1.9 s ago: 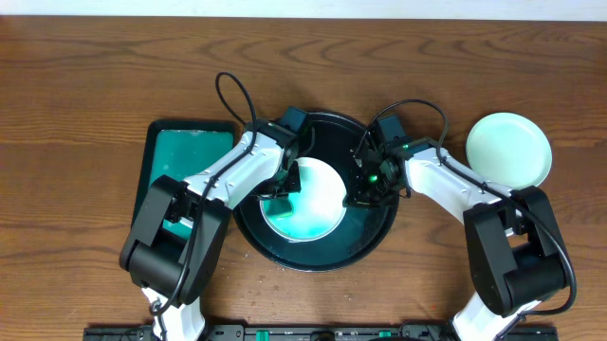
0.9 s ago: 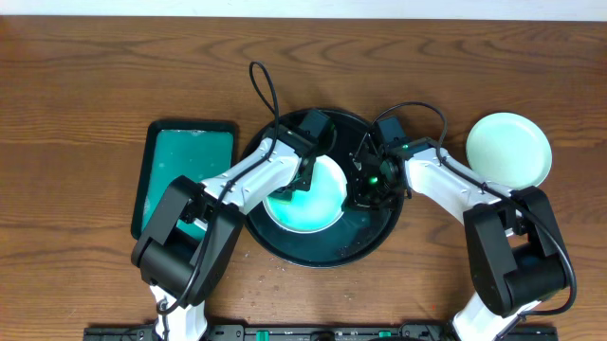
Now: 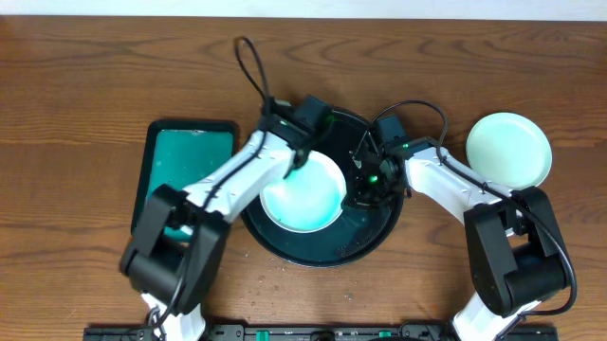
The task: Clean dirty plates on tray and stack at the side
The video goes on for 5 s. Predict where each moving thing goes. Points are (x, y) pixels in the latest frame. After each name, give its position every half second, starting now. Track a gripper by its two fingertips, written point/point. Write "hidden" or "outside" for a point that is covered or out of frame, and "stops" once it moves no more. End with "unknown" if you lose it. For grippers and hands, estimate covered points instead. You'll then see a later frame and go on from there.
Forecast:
white plate: (303, 191) (310, 192) (305, 206) (303, 212) (303, 214) (303, 214) (297, 211) (288, 206) (307, 174) (310, 162) (321, 148)
green sponge: (285, 165) hidden (205, 154) (193, 163) (197, 188) (205, 204) stops
robot's left gripper: (259, 151)/(261, 151) (263, 149)/(266, 150) (224, 135)/(227, 135) (178, 153)/(180, 152) (177, 159)/(182, 157) (177, 168)/(205, 157) (181, 172)/(217, 154) (182, 182)/(217, 163) stops
robot's right gripper: (344, 207)/(344, 207) (349, 210)/(349, 210) (348, 206)/(348, 206) (336, 185)/(353, 186) (325, 189)/(343, 188) (323, 191)/(343, 189) (331, 199)/(331, 199) (326, 193)/(326, 193) (347, 176)/(347, 176) (346, 169)/(346, 169) (361, 144)/(361, 144)

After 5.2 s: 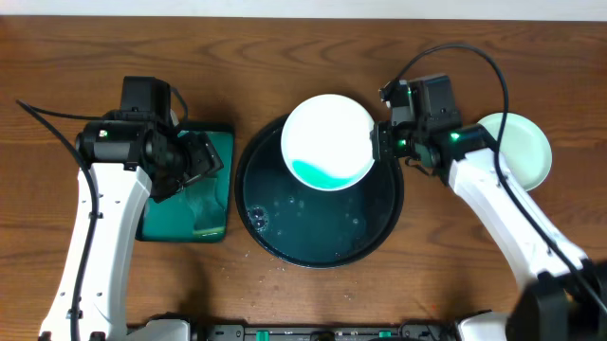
white plate: (328, 142) (335, 150) (358, 146) (373, 141) (373, 138) (360, 152) (363, 143) (435, 150) (513, 158) (509, 152) (509, 152)
robot's right gripper: (371, 135)/(371, 135) (374, 129)/(374, 129) (384, 126)/(384, 126) (386, 120)/(386, 120) (377, 121)/(377, 121) (375, 127)/(375, 127) (403, 140)/(403, 140) (518, 160)/(518, 160) (548, 191)/(548, 191) (531, 160)/(537, 175) (482, 119)/(497, 124)

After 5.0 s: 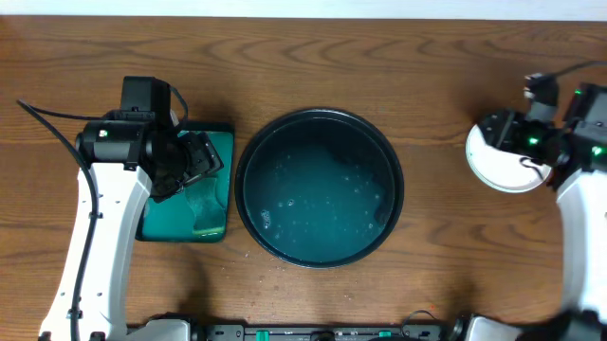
robot's right gripper: (478, 117)/(494, 121) (412, 175)/(449, 162) (411, 239)/(457, 228) (410, 212)/(458, 187) (403, 230)/(452, 194) (393, 218)/(439, 187) (401, 211)/(447, 191) (425, 200)/(478, 188) (447, 194)/(501, 193) (457, 192)/(511, 197) (457, 192)/(511, 197)

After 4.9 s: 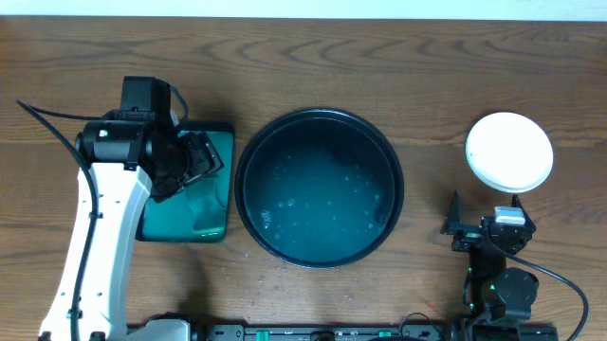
robot's left gripper: (182, 182)/(219, 163) (182, 182)/(219, 163) (182, 182)/(219, 163) (182, 182)/(219, 163) (182, 182)/(219, 163) (182, 182)/(219, 163) (174, 178)/(213, 166) (144, 172)/(195, 178) (147, 199)/(197, 208) (189, 185)/(232, 203) (203, 185)/(243, 204)
robot's right gripper: (457, 192)/(511, 197) (457, 192)/(511, 197) (454, 193)/(508, 196) (441, 194)/(495, 193) stops

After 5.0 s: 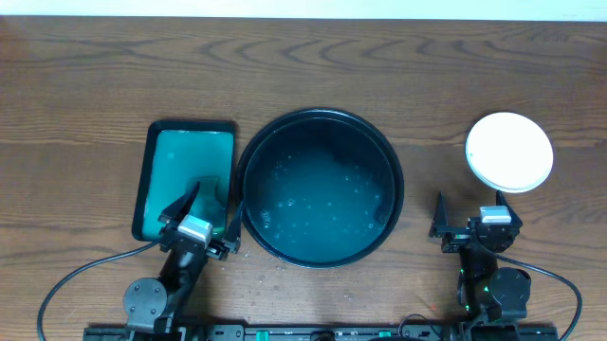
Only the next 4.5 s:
robot's left gripper: (203, 185)/(243, 204) (183, 195)/(220, 196) stops

